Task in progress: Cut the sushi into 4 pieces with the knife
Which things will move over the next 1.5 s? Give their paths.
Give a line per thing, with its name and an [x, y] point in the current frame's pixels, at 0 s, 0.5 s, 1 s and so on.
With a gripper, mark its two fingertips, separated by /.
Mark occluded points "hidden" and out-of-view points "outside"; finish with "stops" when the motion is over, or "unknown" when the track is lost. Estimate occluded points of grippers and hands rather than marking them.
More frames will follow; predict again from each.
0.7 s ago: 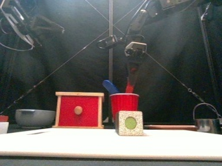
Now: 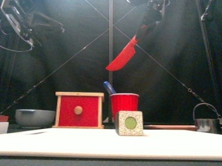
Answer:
red plastic knife: [126, 52] [121, 48] [116, 46] [116, 46]
robot's left gripper: [62, 31]/[57, 22] [72, 42]/[68, 27] [90, 50]/[89, 38] [94, 51]/[94, 43]

